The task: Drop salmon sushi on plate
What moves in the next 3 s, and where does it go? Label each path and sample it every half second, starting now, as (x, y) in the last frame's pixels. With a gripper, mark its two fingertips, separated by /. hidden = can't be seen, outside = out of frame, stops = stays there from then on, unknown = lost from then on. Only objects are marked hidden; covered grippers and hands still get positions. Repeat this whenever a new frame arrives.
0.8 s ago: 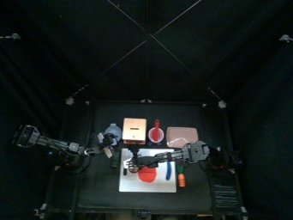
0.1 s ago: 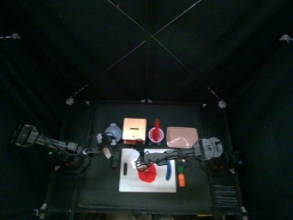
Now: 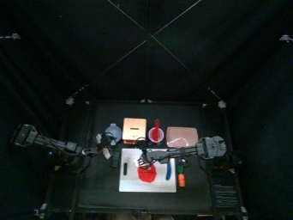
salmon sushi piece: (138, 162) (157, 151) (169, 135) (171, 134) (174, 134) (173, 135) (173, 137)
right gripper: (137, 165)/(136, 160) (157, 154)/(155, 148) (168, 138)/(168, 133) (171, 137)/(170, 132) (173, 136)/(173, 131) (172, 138)/(172, 133) (173, 139)/(172, 134)

